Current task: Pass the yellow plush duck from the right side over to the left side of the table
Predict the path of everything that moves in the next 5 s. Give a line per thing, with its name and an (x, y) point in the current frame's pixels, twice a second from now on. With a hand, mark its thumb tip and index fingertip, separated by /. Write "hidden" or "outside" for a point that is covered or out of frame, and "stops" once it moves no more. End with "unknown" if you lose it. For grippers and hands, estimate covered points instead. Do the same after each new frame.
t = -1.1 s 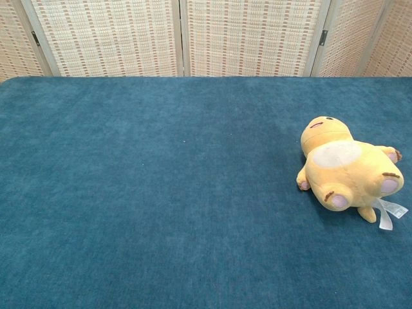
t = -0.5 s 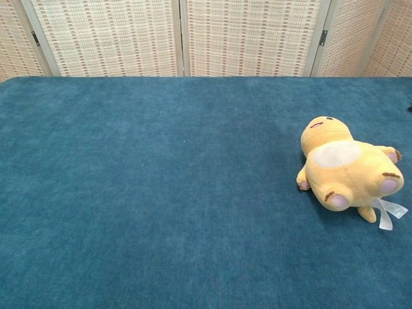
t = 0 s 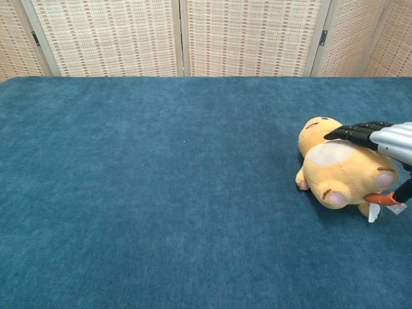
yellow plush duck: (344, 166) (278, 148) (176, 203) (180, 200) (180, 203) (178, 203) (181, 202) (172, 191) (88, 168) (33, 169) (28, 188)
right robot hand: (364, 198)/(324, 137) (292, 171)/(265, 123) (192, 223)/(156, 182) (232, 214)/(180, 137) outside outside outside outside outside outside outside
left robot hand: outside outside outside outside outside (104, 239)/(169, 155) (143, 252)/(209, 176) (168, 231)/(212, 179) (92, 190)/(119, 149) (34, 193)/(67, 139) (20, 220)/(65, 147)

